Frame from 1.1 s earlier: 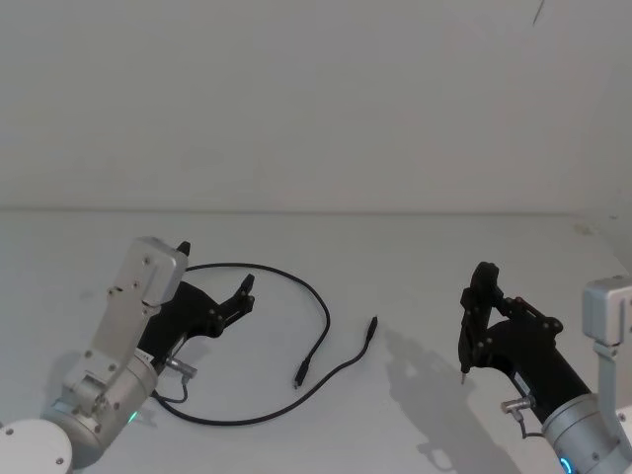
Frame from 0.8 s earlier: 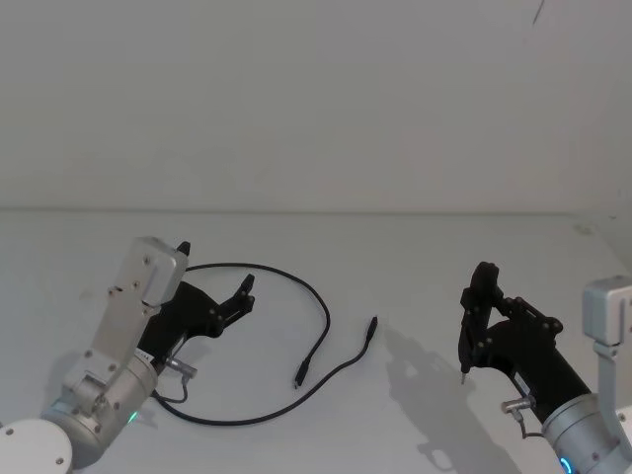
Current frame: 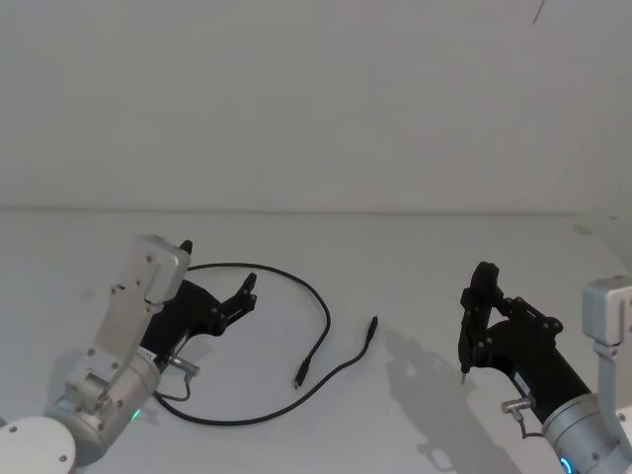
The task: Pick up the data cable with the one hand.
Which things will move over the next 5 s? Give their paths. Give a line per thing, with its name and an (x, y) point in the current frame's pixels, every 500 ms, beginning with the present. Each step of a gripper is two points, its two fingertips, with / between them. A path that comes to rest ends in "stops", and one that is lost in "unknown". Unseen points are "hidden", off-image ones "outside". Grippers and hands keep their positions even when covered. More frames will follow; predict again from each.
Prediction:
black screwdriver: (475, 318) (475, 318) (475, 318) (475, 318) (475, 318) (475, 318) (475, 318) (475, 318) (475, 318) (475, 318) (456, 309)
left gripper: (189, 241)/(254, 274) (235, 251)/(299, 279) (259, 299)/(319, 327) (275, 320)/(330, 353) (291, 342)/(342, 379) (307, 358)/(348, 393) (324, 367)/(347, 386) (342, 375)/(347, 380) (340, 372)/(344, 377) (335, 386)/(338, 391) (334, 391)/(336, 396)
right gripper: (469, 293)/(488, 284) (469, 289)/(488, 280) (469, 289)/(488, 280) (469, 291)/(488, 282) (469, 292)/(488, 283) (469, 293)/(488, 284) (469, 293)/(488, 284) (469, 293)/(488, 284) (469, 293)/(488, 284) (469, 292)/(488, 283) (451, 283)/(470, 276)

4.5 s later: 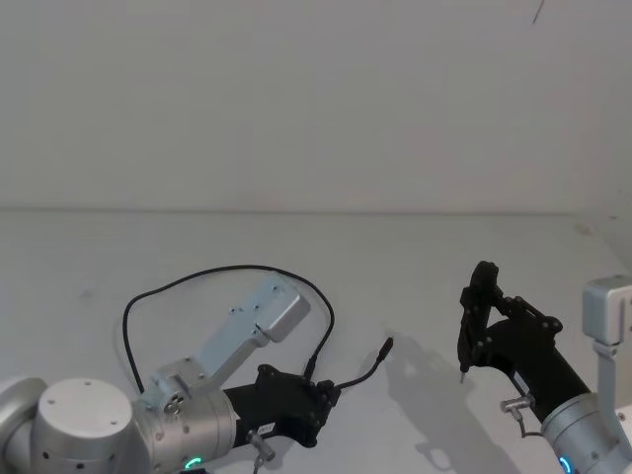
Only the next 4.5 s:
black screwdriver: (475, 318) (456, 309) (437, 300) (419, 291) (421, 293) (424, 294) (427, 295) (420, 294) stops
left gripper: (335, 386)/(338, 391) (334, 391)/(336, 396) (333, 396)/(335, 402) (332, 401)/(334, 407) stops
right gripper: (469, 292)/(488, 283) (451, 283)/(470, 276) (434, 274)/(452, 268) (416, 265)/(434, 260) (418, 266)/(437, 261) (421, 267)/(440, 262) (424, 268)/(442, 264) (418, 266)/(437, 262) stops

